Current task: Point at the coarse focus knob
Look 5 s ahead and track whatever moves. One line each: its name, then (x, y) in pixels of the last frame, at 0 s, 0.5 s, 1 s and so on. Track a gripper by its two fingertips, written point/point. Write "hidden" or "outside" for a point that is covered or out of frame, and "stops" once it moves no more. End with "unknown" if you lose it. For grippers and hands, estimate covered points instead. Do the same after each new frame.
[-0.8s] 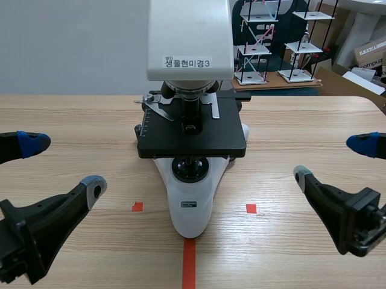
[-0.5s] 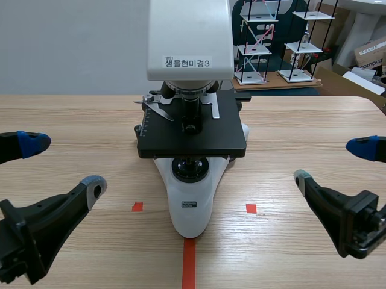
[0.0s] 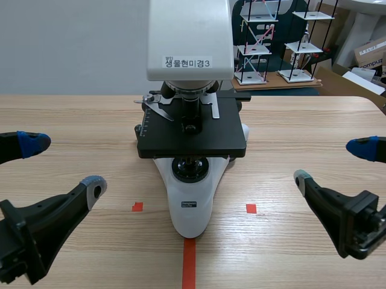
right gripper: (349, 146)/(298, 175) (343, 116)/(317, 123) (309, 68)/(293, 70) (272, 28)/(260, 31) (265, 44)/(254, 47) (261, 55)/(251, 57) (260, 57)/(250, 59) stops

